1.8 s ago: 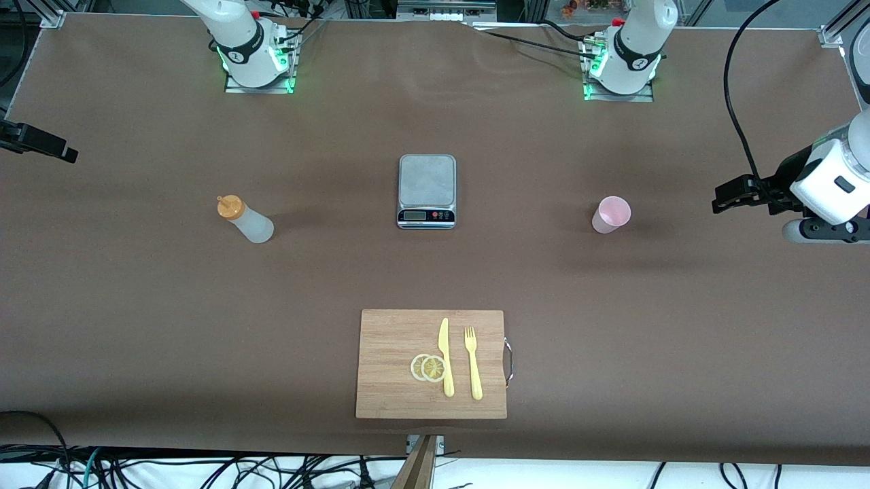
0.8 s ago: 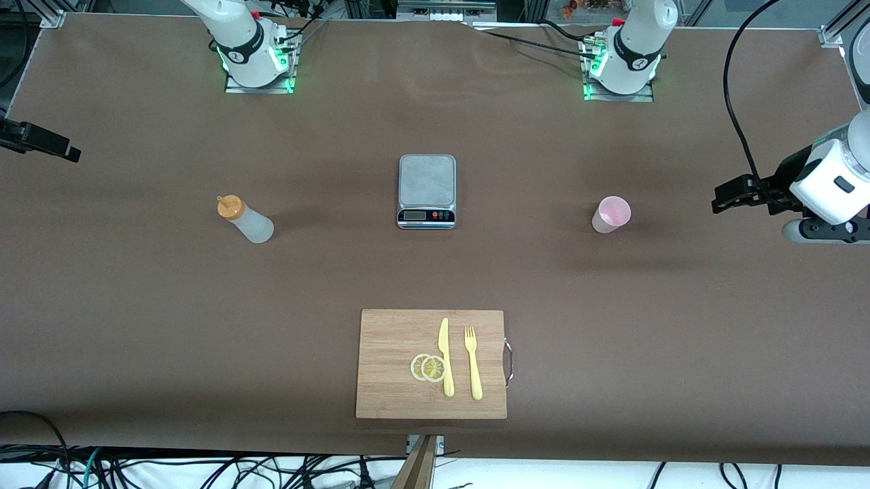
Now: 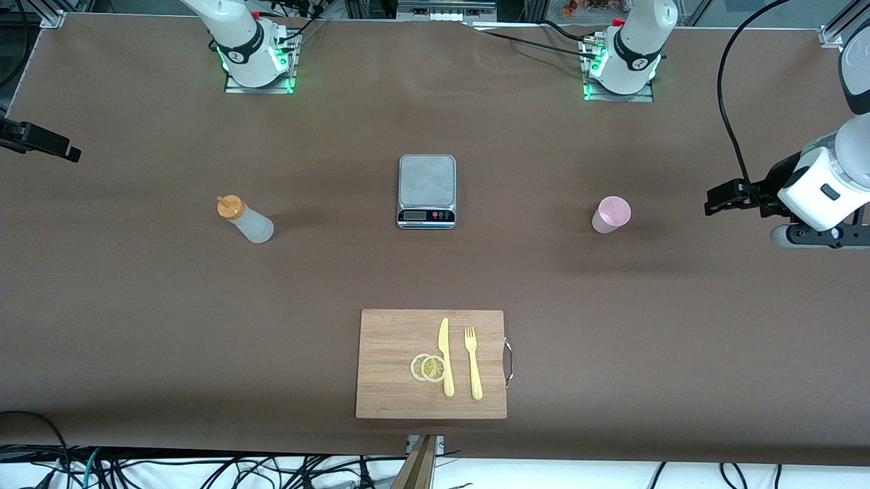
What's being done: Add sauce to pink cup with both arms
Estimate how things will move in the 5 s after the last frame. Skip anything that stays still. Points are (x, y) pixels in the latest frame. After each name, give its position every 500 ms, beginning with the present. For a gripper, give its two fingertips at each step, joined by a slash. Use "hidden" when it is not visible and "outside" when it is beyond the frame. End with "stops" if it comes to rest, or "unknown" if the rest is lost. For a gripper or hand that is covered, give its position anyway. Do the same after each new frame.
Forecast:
pink cup: (612, 215) (612, 215) (612, 215) (612, 215) (612, 215) (612, 215) (613, 217) (599, 218) (546, 213) (472, 188) (438, 177)
robot's left gripper: (708, 209)/(758, 211) (682, 212)/(727, 214) (651, 231)/(690, 231) (635, 226)/(671, 226) (621, 219)/(656, 220) (618, 216)/(645, 218) (627, 218)/(631, 218) (617, 217)/(618, 217) (558, 211)/(559, 211) (486, 181)/(487, 181) (449, 167)/(450, 167)

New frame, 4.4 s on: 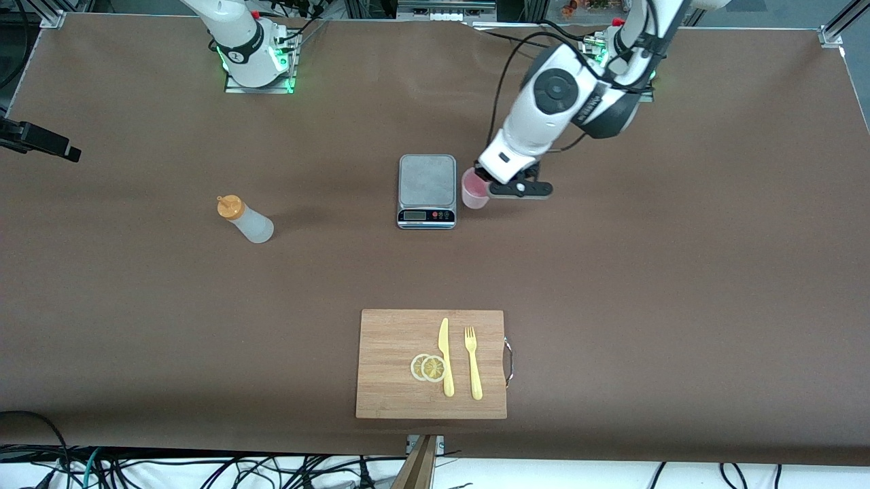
pink cup: (476, 189) (442, 178) (431, 174) stops
robot's left gripper: (492, 183)/(493, 183) (450, 167)/(452, 167) (444, 167)/(445, 167) (435, 169)/(452, 168) (427, 166)/(466, 162) (514, 194)/(558, 193) (609, 215)/(656, 215) (690, 207)/(739, 205) (708, 205)/(756, 205) stops

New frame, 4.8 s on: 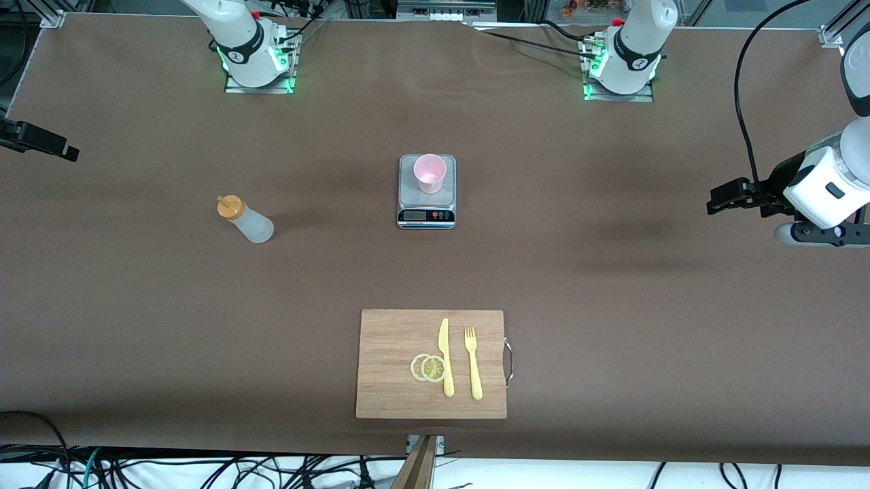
robot's right gripper: (26, 147)/(74, 156) (25, 147)/(71, 156) (24, 146)/(70, 156) (23, 147)/(68, 157) (24, 147)/(68, 157) (29, 150)/(73, 159) (81, 166)/(125, 171) (106, 188)/(146, 173) (126, 202)/(148, 170) (155, 215)/(167, 177) (200, 240)/(204, 201)

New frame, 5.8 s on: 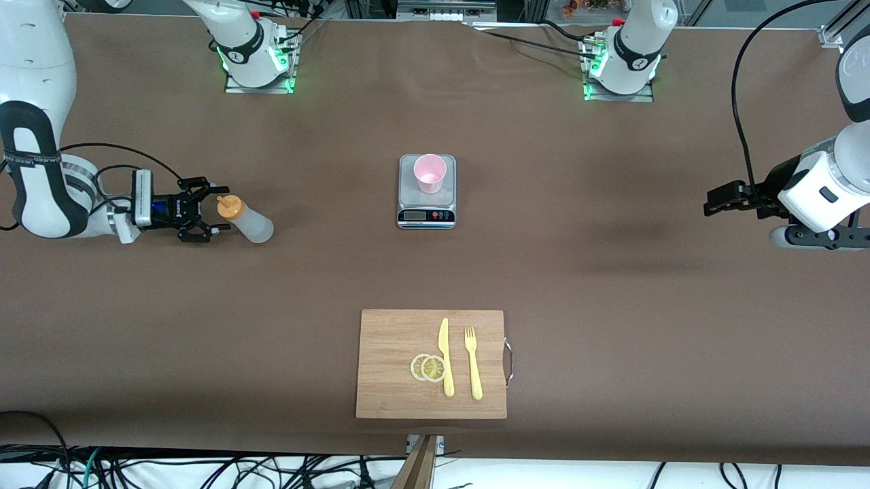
sauce bottle with orange cap: (247, 220) (248, 218) (255, 221) (278, 222) (312, 210) (335, 191) (357, 172) (369, 155) stops
robot's right gripper: (230, 225)/(229, 190) (241, 230)/(241, 196) (257, 225)/(255, 207) (290, 228)/(286, 213) (337, 211)/(334, 197) (359, 200)/(358, 186) (376, 178)/(376, 164) (373, 167)/(375, 154) stops

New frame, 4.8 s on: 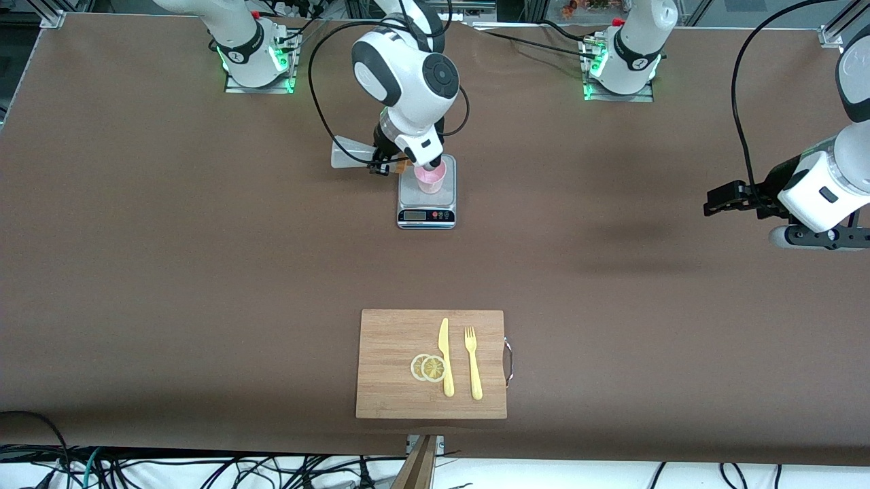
sauce bottle with orange cap: (366, 156) (365, 156) (351, 162) (322, 173) (296, 185) (277, 195) (262, 204) (261, 211) stops
robot's right gripper: (371, 169)/(373, 156) (376, 169)/(379, 157) (367, 175)/(369, 161) (340, 188)/(340, 173) (296, 196)/(293, 181) (276, 200)/(272, 187) (272, 205)/(268, 194) (265, 218)/(255, 192) (216, 217)/(199, 181) (158, 194)/(142, 151) (103, 165)/(113, 121)

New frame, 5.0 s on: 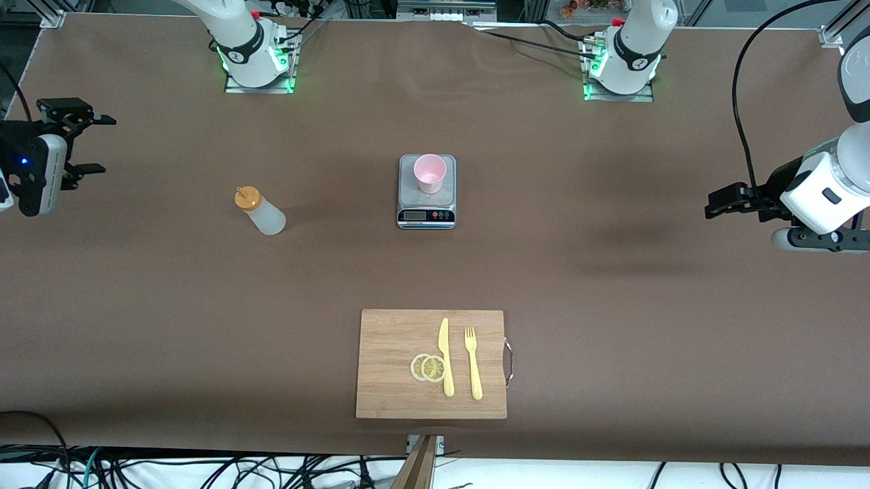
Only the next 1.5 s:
robot's right gripper: (104, 166)/(113, 121) (74, 155)/(121, 136) (59, 148)/(110, 140) (49, 156)/(103, 151)

